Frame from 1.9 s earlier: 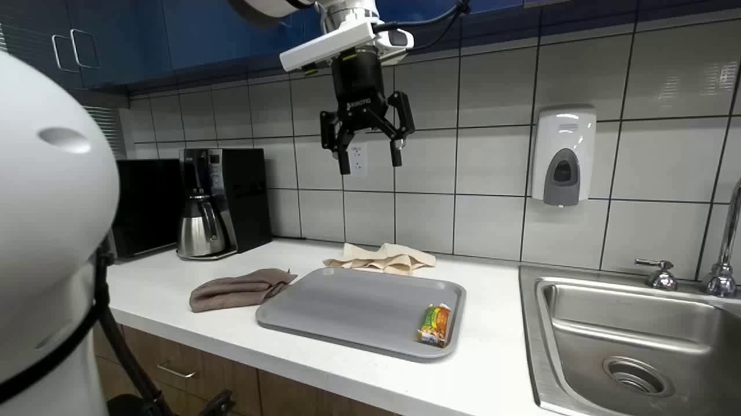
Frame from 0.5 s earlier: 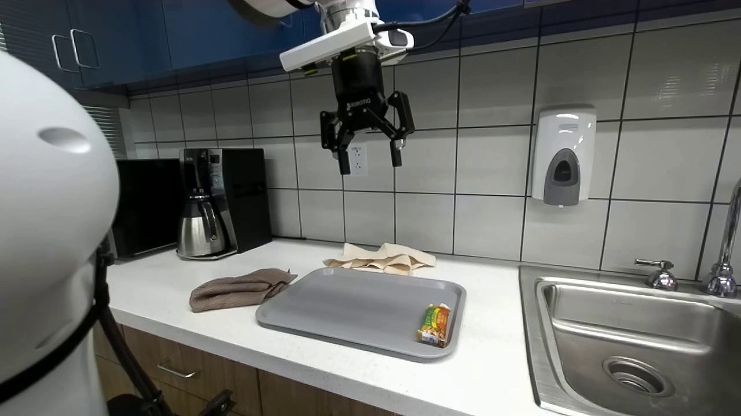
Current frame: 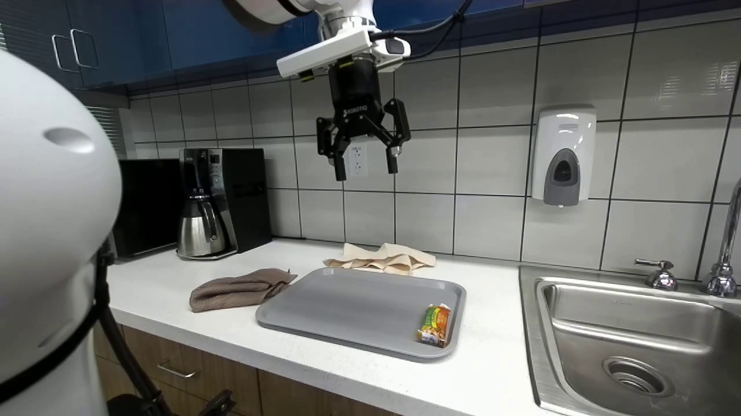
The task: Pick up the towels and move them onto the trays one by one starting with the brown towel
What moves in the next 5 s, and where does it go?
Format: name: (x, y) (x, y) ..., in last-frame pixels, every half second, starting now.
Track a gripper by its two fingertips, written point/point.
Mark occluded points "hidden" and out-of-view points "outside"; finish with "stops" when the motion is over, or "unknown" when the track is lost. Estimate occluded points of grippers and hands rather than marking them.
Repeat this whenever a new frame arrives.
gripper: (394, 174)/(345, 181) (375, 185)/(327, 191) (355, 200)/(310, 203) (327, 214)/(291, 215) (311, 223)/(280, 223) (301, 232)/(275, 232) (282, 244)/(259, 243) (267, 252)/(245, 250) (253, 262)/(232, 259) (244, 275)/(223, 272) (244, 286)/(223, 281)

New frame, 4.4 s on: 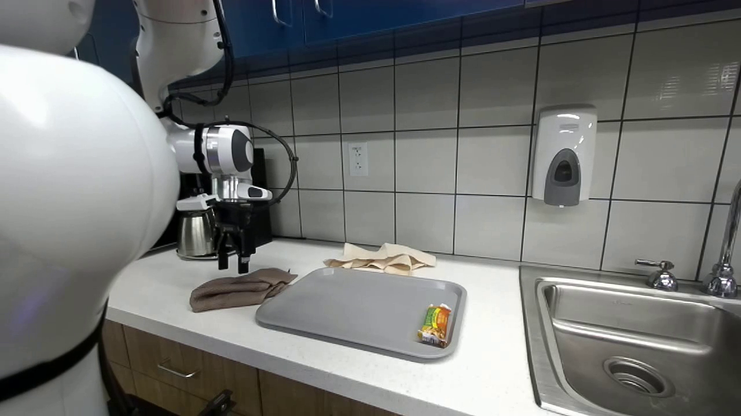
brown towel: (240, 290) (240, 290) (240, 291) (240, 291) (240, 291) (240, 283) (239, 268) (239, 252) (253, 244) (273, 239) (292, 235)
gripper: (245, 272)/(224, 269) (244, 284)/(223, 280) (244, 287)/(224, 283) (238, 291)/(230, 289) (235, 290)/(234, 290) (232, 271)/(231, 271) (231, 239)/(230, 239) (236, 220)/(235, 220) (257, 211)/(256, 211) (278, 205)/(277, 204) (297, 199)/(296, 199)

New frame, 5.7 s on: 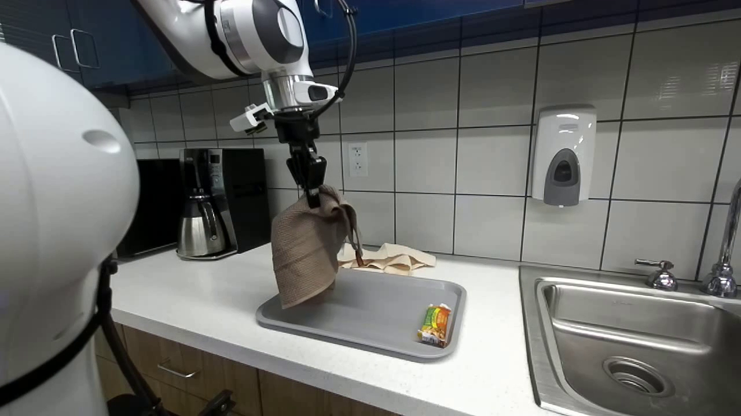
brown towel: (310, 244) (308, 254) (304, 265) (304, 277) (304, 288) (306, 296) (307, 300) stops
gripper: (316, 206)/(314, 206) (314, 214)/(313, 214) (310, 227)/(309, 227) (314, 241)/(312, 241) (314, 260)/(313, 260) (316, 277)/(315, 277) (319, 293)/(318, 293) (316, 291)/(308, 290) (305, 255)/(287, 254) (308, 234)/(289, 235) (308, 237)/(289, 237)

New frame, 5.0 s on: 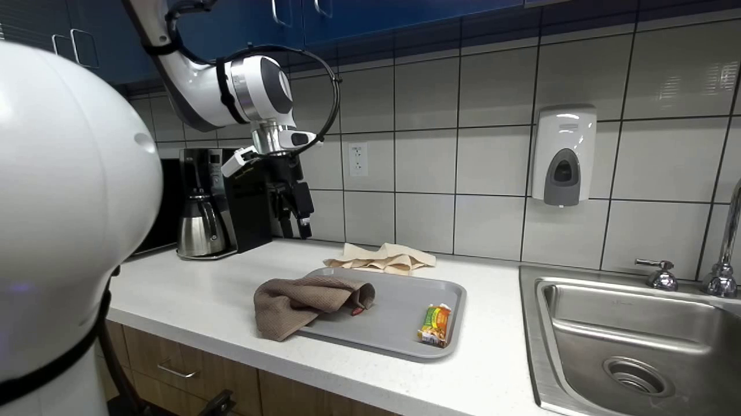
gripper: (308, 237)/(289, 237) (308, 237)/(289, 237) (308, 237)/(289, 237) (321, 236)/(304, 232) (350, 237)/(334, 230) (364, 238)/(351, 230) (374, 241)/(365, 231) (377, 246)/(372, 235) (383, 251)/(380, 239) (389, 253)/(385, 241) (392, 257)/(389, 245)

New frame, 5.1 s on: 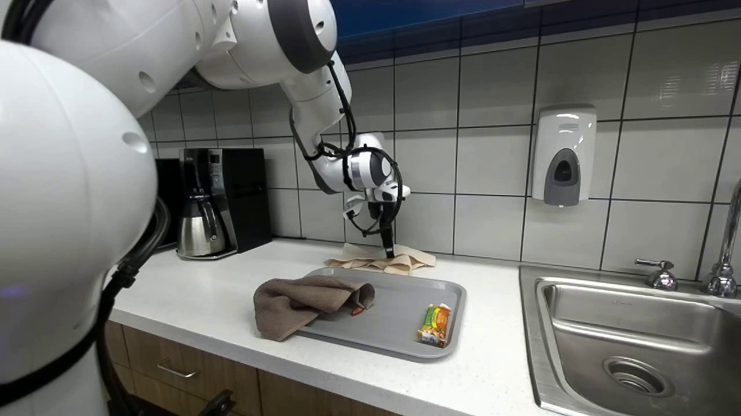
cream towel: (382, 259) (382, 259) (383, 260) (384, 260) (385, 259) (385, 259) (384, 257) (383, 254) (382, 247) (381, 241) (373, 236)
gripper: (392, 258)/(389, 245) (396, 260)/(393, 248) (398, 265)/(395, 254) (399, 270)/(396, 258) (399, 268)/(397, 261) (399, 264)/(399, 263) (399, 264)/(399, 263) (396, 255)/(395, 254) (393, 244)/(393, 243) (390, 236)/(389, 235) (380, 228)/(379, 227)

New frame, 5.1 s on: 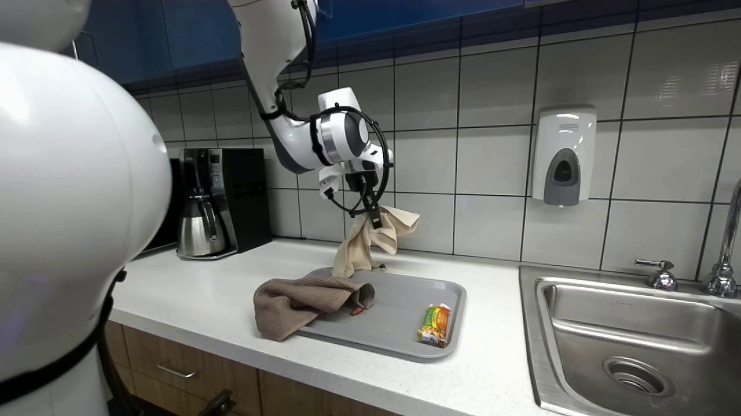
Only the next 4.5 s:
cream towel: (372, 236) (360, 228) (348, 228) (338, 239) (327, 251) (332, 264) (337, 269) (337, 272) (338, 276) (338, 278)
gripper: (378, 227)/(377, 226) (364, 215)/(363, 214) (353, 212)/(353, 211) (344, 226)/(343, 224) (329, 243)/(328, 241) (340, 258)/(339, 257) (349, 267)/(348, 266) (348, 282)/(347, 281) (348, 288)/(345, 284) (349, 280)/(339, 270)

